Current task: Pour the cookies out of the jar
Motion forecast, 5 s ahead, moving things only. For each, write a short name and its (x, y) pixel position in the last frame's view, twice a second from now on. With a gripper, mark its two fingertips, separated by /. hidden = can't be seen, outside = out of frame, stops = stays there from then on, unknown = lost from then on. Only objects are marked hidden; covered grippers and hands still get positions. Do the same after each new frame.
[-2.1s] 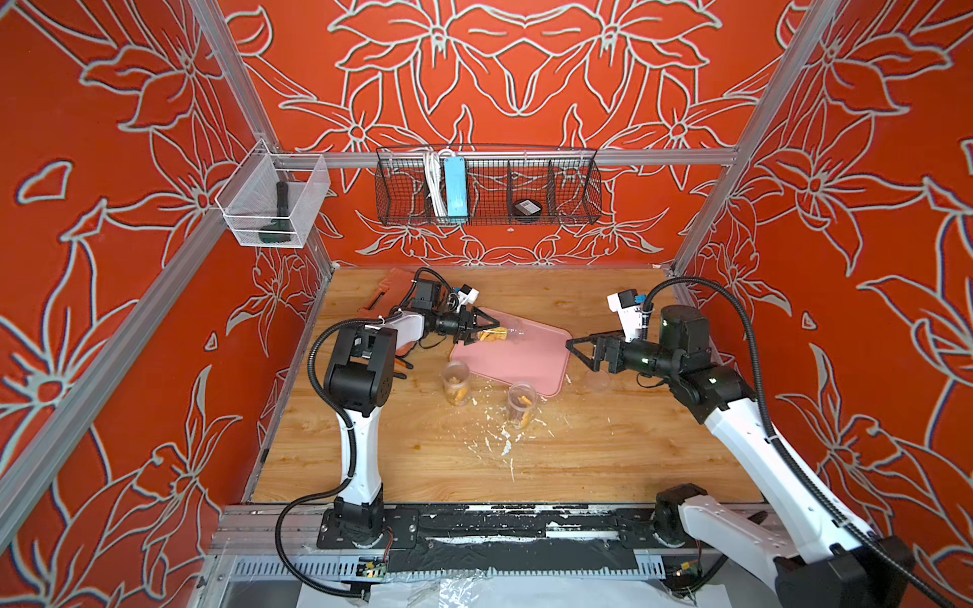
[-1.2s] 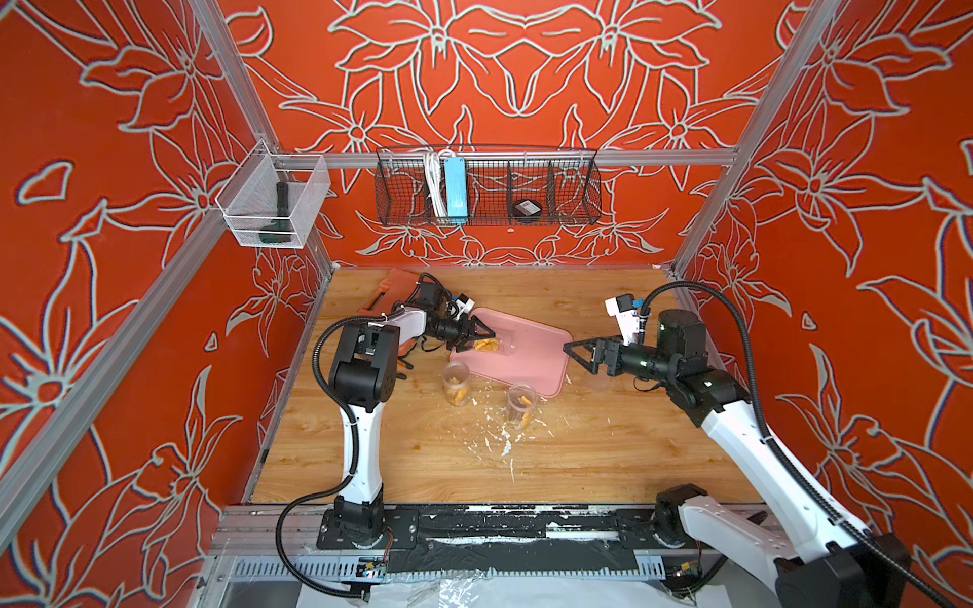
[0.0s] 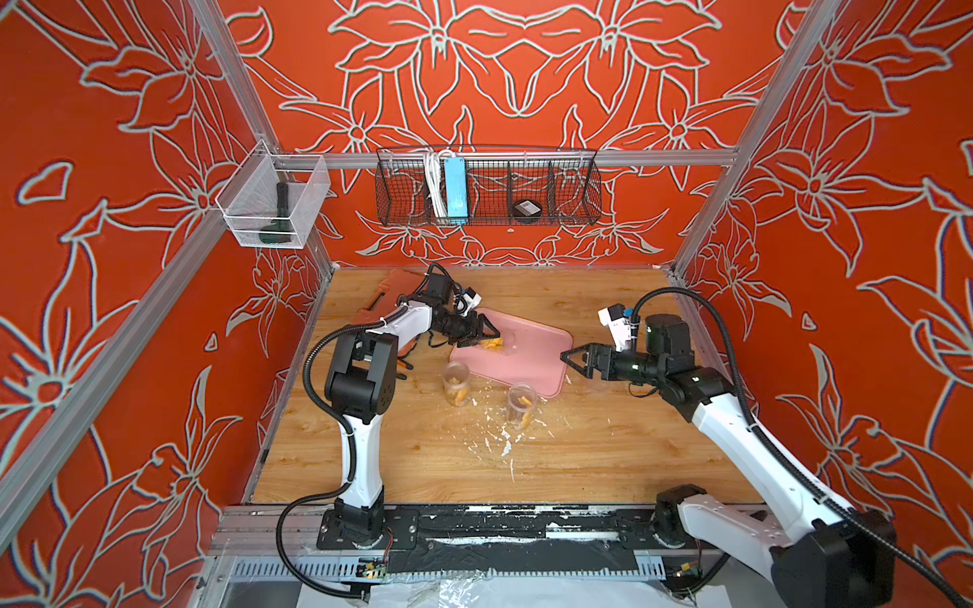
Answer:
yellow cookies: (491, 344) (495, 345) (498, 345) (496, 346) (496, 345) (498, 345) (501, 347) (503, 350) (506, 356) stops

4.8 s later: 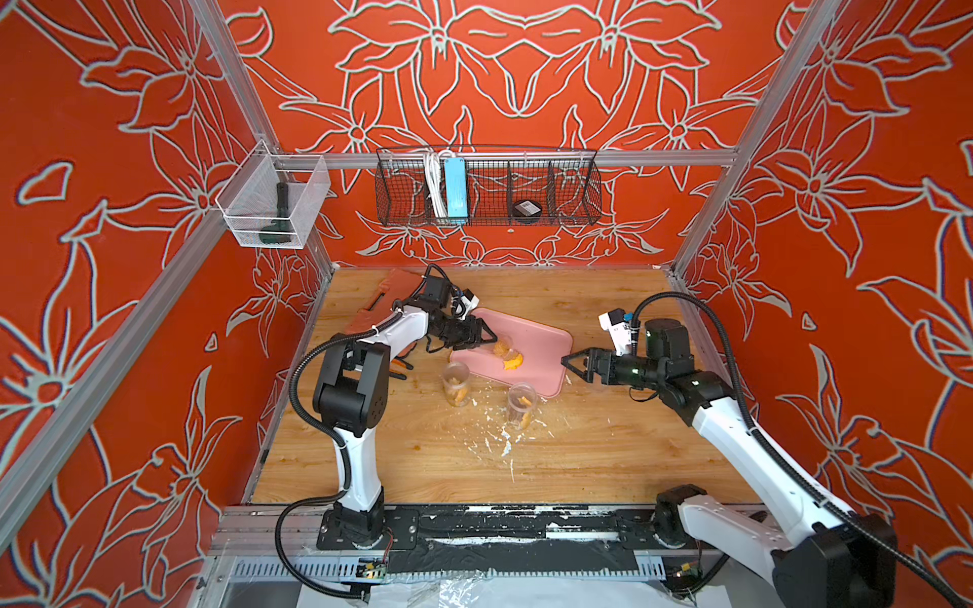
clear plastic jar: (494, 340) (497, 330) (497, 326) (496, 340) (504, 343) (509, 343) (511, 344) (511, 344) (511, 345) (518, 339) (529, 328)
round golden cookie: (503, 347) (518, 336) (531, 328) stops
robot's left gripper: (481, 343)/(496, 339) (477, 342)/(492, 337) (476, 323)/(490, 319) (483, 344)/(488, 337) (496, 347)/(499, 343) (501, 348)/(504, 344) (502, 347)/(503, 344) (502, 348)/(503, 345) (502, 348)/(503, 345) (501, 349)/(504, 344) (479, 343)/(485, 335)
robot's right gripper: (563, 360)/(584, 362) (563, 360)/(584, 362) (563, 359)/(585, 362) (556, 348)/(571, 354) (533, 348)/(545, 352) (526, 339)/(531, 345) (519, 343)/(521, 349) (519, 345)/(520, 351) (519, 346)/(520, 352) (518, 347)/(520, 353) (531, 335)/(533, 342)

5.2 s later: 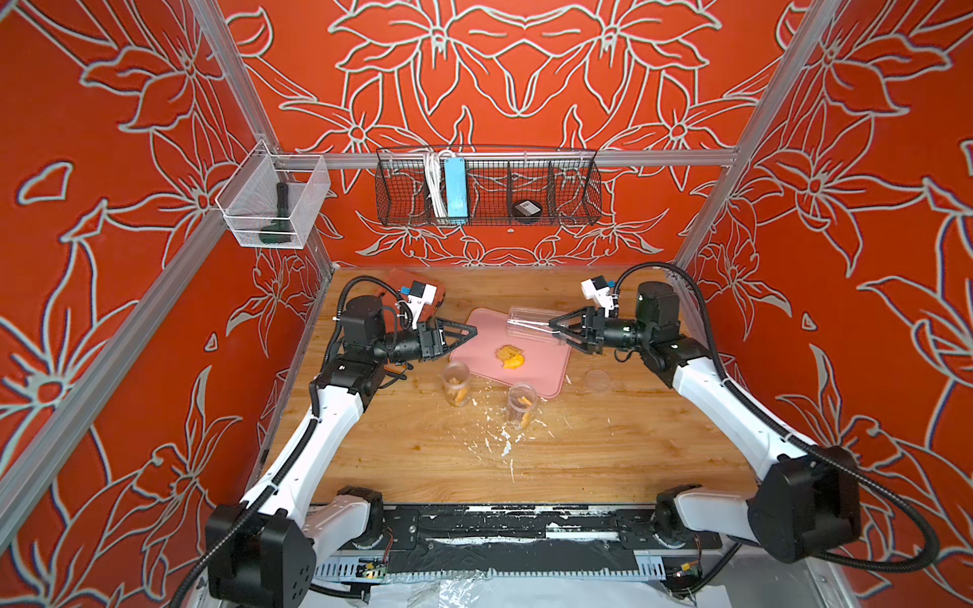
clear plastic jar: (534, 324) (567, 322) (602, 333) (598, 335) (598, 340) (598, 342) (598, 342) (598, 342) (598, 342) hidden hidden
robot's left gripper: (465, 339)/(475, 332) (453, 354)/(469, 350) (453, 361)/(473, 360) (454, 363)/(474, 361) (453, 362)/(474, 361) (452, 362)/(474, 361) (452, 362)/(474, 361) (450, 362)/(473, 360) (446, 363)/(470, 361) (445, 386)/(468, 385) (446, 395)/(468, 394)
robot's right gripper: (550, 324)/(553, 333) (573, 322)/(588, 330) (603, 333)/(626, 335) (597, 335)/(619, 332) (591, 340)/(614, 336) (588, 341)/(618, 335) (590, 336)/(626, 329) (598, 303)/(638, 303) (575, 316)/(605, 317) (533, 397)/(565, 380) (518, 420)/(549, 396)

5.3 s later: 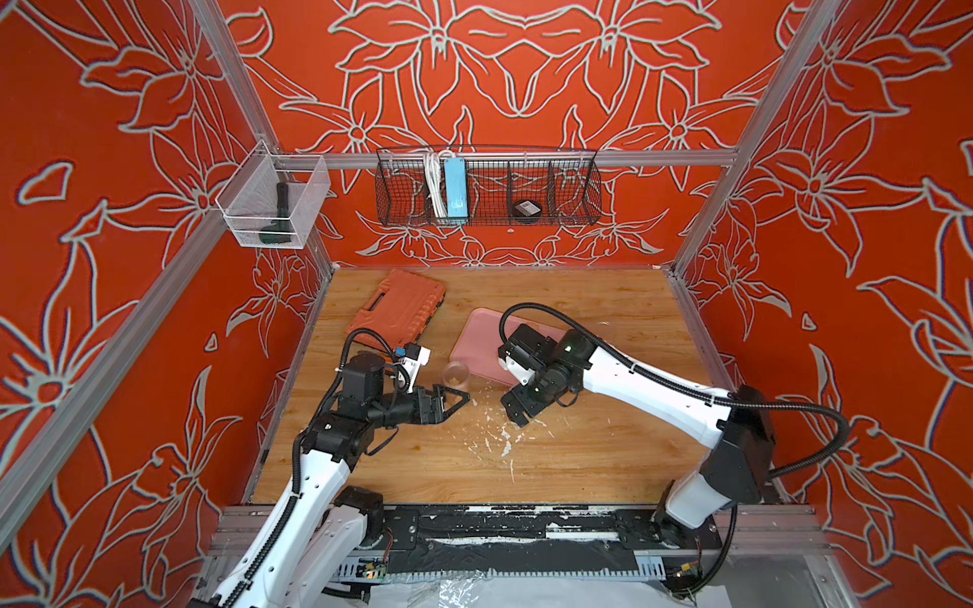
clear plastic jar: hidden hidden (521, 404) (521, 404) (523, 403) (529, 395) (534, 378) (529, 362) (528, 354) stops
clear jar lid: hidden hidden hidden hidden hidden hidden (547, 369) (548, 356) (549, 350) stops
brown star cookie: hidden hidden hidden hidden hidden hidden (525, 380) (517, 365) (515, 359) stops
robot's left gripper: (446, 398)/(468, 397) (445, 399)/(467, 399) (444, 399)/(467, 400) (444, 399)/(467, 400) (443, 399)/(467, 399) (445, 396)/(468, 396) (459, 388)/(473, 385) (483, 389)/(490, 382) (500, 374)/(501, 365) (514, 364)/(514, 354) (516, 363)/(516, 351)
robot's right gripper: (510, 417)/(541, 393) (509, 418)/(538, 395) (509, 417)/(534, 396) (511, 415)/(532, 398) (512, 415)/(532, 399) (528, 390)/(550, 382) (539, 375)/(557, 376) (533, 357)/(543, 363) (533, 348)/(537, 355) stops

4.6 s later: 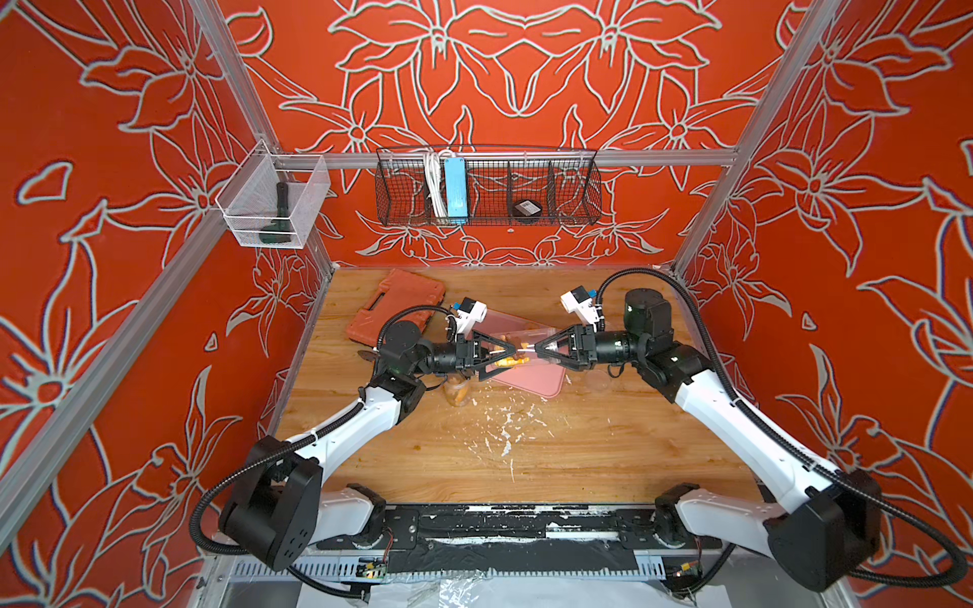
clear jar lid: (550, 345) (550, 347) (550, 347) (549, 353) (550, 353) (552, 353) (555, 353) (562, 351) (572, 366) (584, 398) (587, 414)
robot's right gripper: (535, 349)/(538, 355) (536, 351)/(537, 356) (536, 350)/(538, 355) (535, 353)/(539, 362) (536, 352)/(542, 364) (543, 352)/(548, 364) (545, 352)/(549, 362) (549, 352)/(552, 361) (561, 361)/(570, 369) (581, 410)/(600, 416) (584, 415)/(605, 423)

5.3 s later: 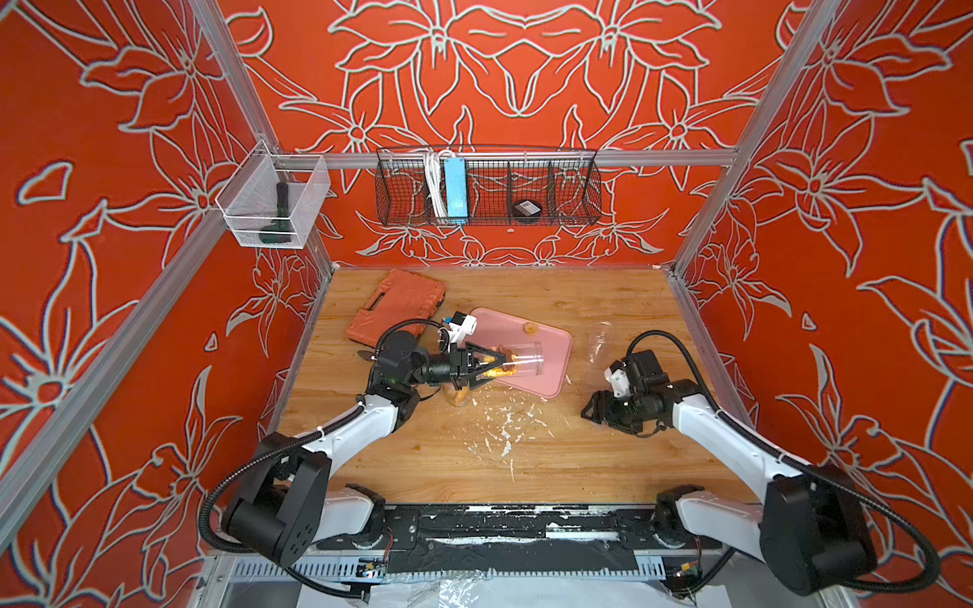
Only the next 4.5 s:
clear plastic jar: (515, 360) (514, 360) (509, 359) (508, 330) (508, 327) (503, 330) (496, 330) stops
brown star cookie: (499, 363) (497, 363) (493, 362) (491, 333) (491, 328) (488, 330) (481, 330) (479, 332) (490, 333) (520, 333)
robot's left gripper: (504, 371)/(504, 361) (502, 371)/(503, 361) (498, 368)/(499, 358) (497, 338)/(499, 328) (499, 333)/(503, 321) (495, 336)/(500, 324) (488, 338)/(494, 326) (483, 340)/(491, 329) stops

